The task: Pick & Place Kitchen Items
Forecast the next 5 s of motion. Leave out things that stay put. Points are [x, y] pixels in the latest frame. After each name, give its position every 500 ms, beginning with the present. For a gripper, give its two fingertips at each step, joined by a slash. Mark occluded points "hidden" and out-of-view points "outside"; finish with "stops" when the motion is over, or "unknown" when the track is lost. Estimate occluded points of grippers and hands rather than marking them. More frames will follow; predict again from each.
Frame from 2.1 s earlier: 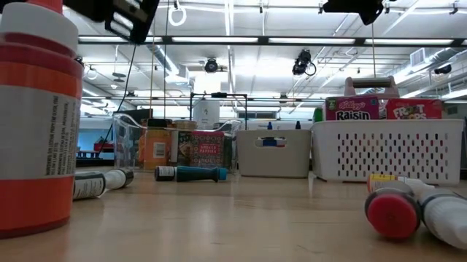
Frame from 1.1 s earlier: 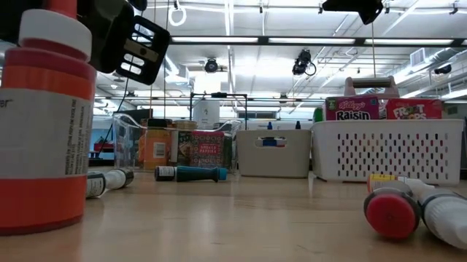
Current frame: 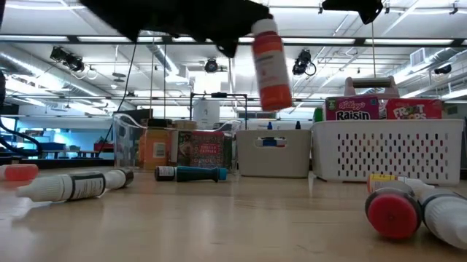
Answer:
orange paint bottle: [271, 64] [275, 96] [276, 116] [276, 135] [277, 144] stops
robot's left gripper: [269, 17]/[266, 12] [272, 70]/[273, 69] [276, 116]/[278, 116] [276, 119]/[278, 119] [274, 121]/[277, 121] [270, 116]/[277, 116] [252, 41]/[254, 38] outside [160, 29]/[151, 18] [164, 39]/[155, 25] [210, 102]/[206, 100]
robot's right gripper: outside/[323, 6] outside/[322, 4] outside/[321, 1] outside/[321, 1] outside/[321, 1] outside/[321, 1] outside/[321, 0] outside outside [318, 4]/[308, 17] [282, 20]/[279, 29]

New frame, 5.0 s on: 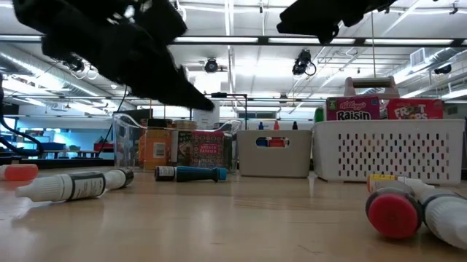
teal-handled tool: [201, 174] [201, 174] [201, 174] [204, 171] [231, 145] [269, 104] [267, 117] hidden hidden hidden hidden
small dark dropper bottle: [173, 173] [173, 173] [171, 173] [162, 174] stops
robot's left gripper: [213, 107]/[210, 105] [211, 147]/[210, 146] [199, 171]/[198, 173] [209, 178]/[208, 181] [239, 149]/[240, 149] [278, 98]/[280, 97] [269, 116]/[271, 115] [275, 126]/[278, 126] [269, 122]/[274, 123] [242, 53]/[245, 49] [199, 60]/[201, 55]
robot's right gripper: [281, 19]/[278, 29] [275, 28]/[273, 41] [274, 25]/[272, 41] [274, 25]/[272, 40] [274, 26]/[272, 41] [276, 28]/[273, 43] [277, 32]/[274, 45] [276, 31]/[273, 44] [276, 31]/[273, 44] [285, 38]/[279, 51] [294, 30]/[282, 47]

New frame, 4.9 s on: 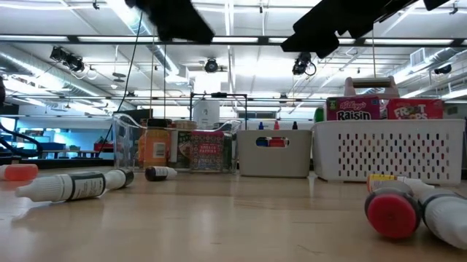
small dark dropper bottle: [161, 173] [161, 173] [162, 173] [166, 174] [165, 173] [206, 136] [233, 120] [251, 117] [266, 115] hidden hidden
robot's left gripper: [210, 42]/[212, 37] [171, 94]/[174, 88] [164, 151]/[168, 149] [166, 172]/[171, 171] [168, 172]/[168, 174] [195, 154]/[196, 154] [255, 86]/[258, 86] [259, 90]/[262, 88] [268, 112]/[270, 113] [270, 139]/[271, 141] [255, 117]/[261, 116]

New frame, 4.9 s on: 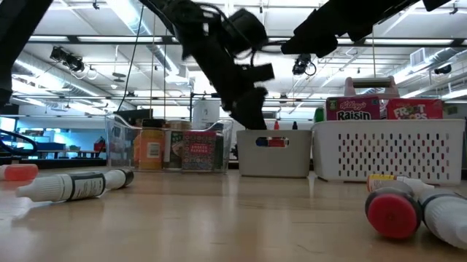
purple Raisin Bran box: [353, 137] [353, 137] [346, 136] [343, 136] [343, 136] stops
robot's left gripper: [259, 131]/[264, 133] [237, 33]/[242, 28] outside outside stops
robot's right gripper: [296, 35]/[283, 50] [311, 54]/[296, 67] [408, 123]/[375, 128] [432, 122]/[381, 123] [436, 173]/[382, 162] [433, 204]/[393, 194] [385, 141]/[367, 140] [252, 75]/[250, 74] [274, 141]/[272, 139] [272, 146]/[269, 141] [270, 101]/[266, 97]

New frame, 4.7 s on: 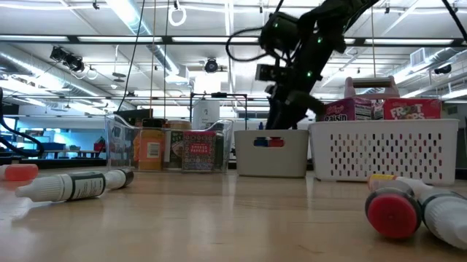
yellow-labelled dropper bottle: [398, 186] [398, 186] [398, 186] [398, 186] [398, 186] [397, 186] [348, 133] [277, 67] [262, 102] [268, 131] hidden
robot's right gripper: [271, 139]/[266, 134] [277, 69]/[273, 75] [368, 34]/[360, 64] [398, 99]/[402, 119] [404, 172]/[409, 177] [402, 195]/[401, 195] [378, 163]/[377, 165] [266, 59]/[268, 63] [266, 111]/[269, 111] [266, 143]/[267, 142] [265, 151]/[267, 149]

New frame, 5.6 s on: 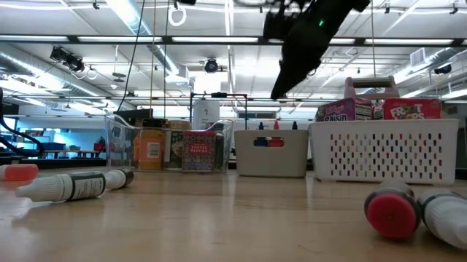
robot's left gripper: [194, 2]/outside [194, 13]/[198, 6] [197, 7]/outside [199, 2]/outside outside outside outside outside outside outside outside
robot's right gripper: [273, 99]/[272, 101] [364, 14]/[339, 38] outside outside outside outside [401, 162]/[387, 162] [248, 108]/[247, 105] [260, 135]/[261, 133] [258, 141]/[258, 139] [216, 109]/[218, 109]

